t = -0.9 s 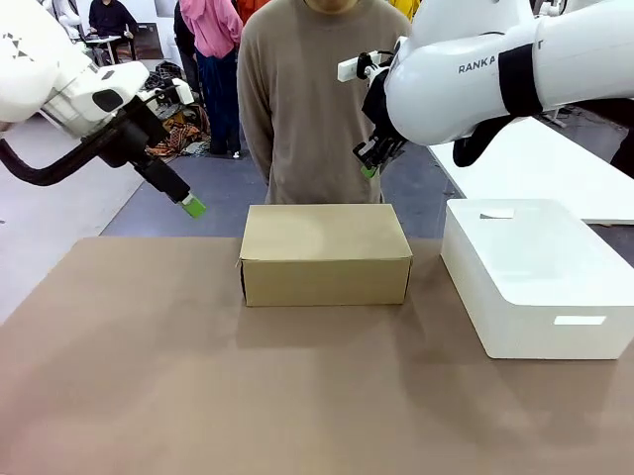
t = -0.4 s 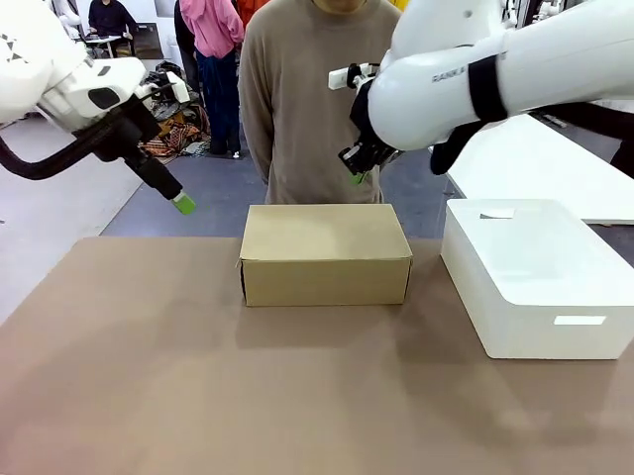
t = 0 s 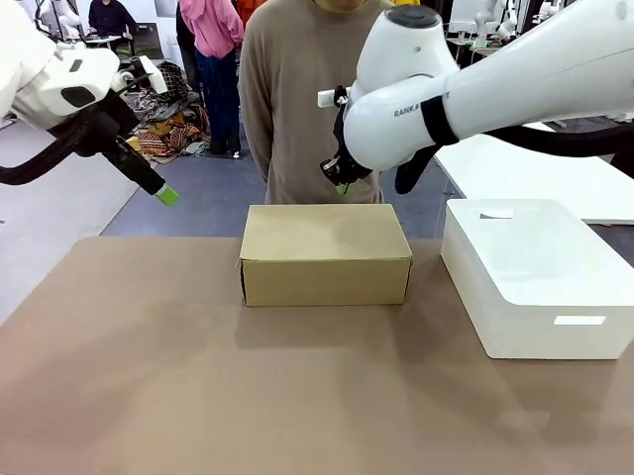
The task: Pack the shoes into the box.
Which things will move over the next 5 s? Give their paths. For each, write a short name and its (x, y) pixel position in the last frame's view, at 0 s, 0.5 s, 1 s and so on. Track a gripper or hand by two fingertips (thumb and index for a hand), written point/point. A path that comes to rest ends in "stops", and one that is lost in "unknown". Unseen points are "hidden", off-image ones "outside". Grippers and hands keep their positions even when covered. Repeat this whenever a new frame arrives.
brown cardboard shoe box: (326, 255) (326, 255) (326, 255) (326, 255) (326, 255) (326, 255) (326, 255) (326, 255) (326, 253) (374, 173) (482, 137)
hand on the left: outside outside outside outside outside outside (261, 207)/(247, 225) (239, 213)/(227, 237) (254, 209)/(242, 243) (301, 139)/(300, 178) (434, 115)/(460, 149)
hand on the right: outside outside outside outside outside outside (383, 206)/(395, 223) (404, 219)/(416, 247) (393, 214)/(408, 241) (416, 132)/(429, 153) (453, 96)/(474, 107)
robot's right gripper: (342, 190)/(342, 191) (332, 206)/(331, 206) (332, 214)/(332, 214) (330, 204)/(330, 204) (338, 181)/(337, 181) (364, 189)/(363, 190) (422, 207)/(401, 214) (469, 216)/(428, 234) (478, 226)/(435, 245) stops

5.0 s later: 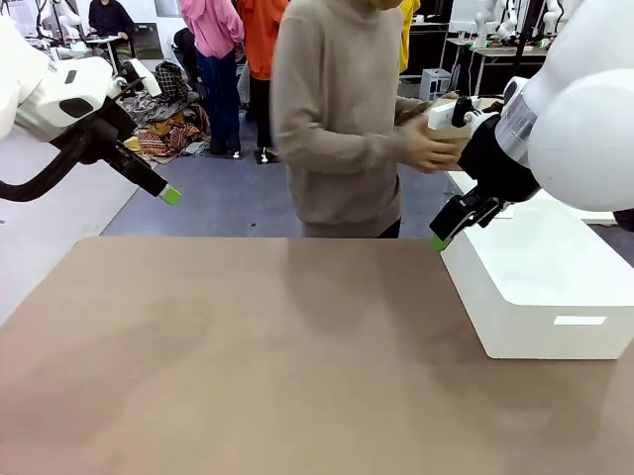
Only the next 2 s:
brown cardboard shoe box: (482, 137) (505, 165) (509, 167) (513, 168) (515, 169)

